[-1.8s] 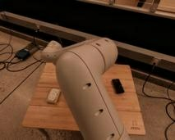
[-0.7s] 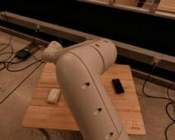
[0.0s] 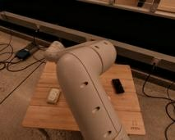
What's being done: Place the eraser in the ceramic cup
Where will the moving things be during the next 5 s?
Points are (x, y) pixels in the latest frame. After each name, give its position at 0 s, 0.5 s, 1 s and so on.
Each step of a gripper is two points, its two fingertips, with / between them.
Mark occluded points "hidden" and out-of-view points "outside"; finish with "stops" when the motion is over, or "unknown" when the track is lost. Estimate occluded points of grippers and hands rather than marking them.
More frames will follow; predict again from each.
robot's right gripper: (69, 76)/(76, 75) (69, 76)/(76, 75) (69, 77)/(77, 76) (63, 78)/(78, 75) (57, 81)/(73, 78) (54, 85)/(72, 84) (52, 90)/(69, 89) (45, 96)/(62, 94) (45, 95)/(62, 94) (47, 94)/(64, 92) (51, 89)/(68, 87)

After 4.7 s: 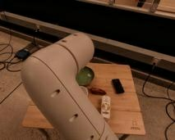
robot's right gripper: (48, 92)/(65, 90) (54, 86)/(71, 84) (65, 78)/(83, 76) (77, 71)/(94, 70) (90, 74)/(107, 74) (101, 81)/(118, 82) (106, 88)/(123, 88) (109, 88)/(125, 88) (108, 85)/(115, 85) (111, 84)/(112, 84) (108, 79)/(109, 79)

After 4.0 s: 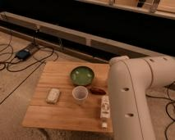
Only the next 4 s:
robot's right gripper: (108, 85)/(115, 85) (111, 84)/(112, 84) (108, 79)/(109, 79) (104, 73)/(105, 73) (93, 70)/(94, 69) (87, 70)/(88, 70) (81, 75)/(82, 74) (83, 78)/(91, 76) (83, 77)/(97, 73)

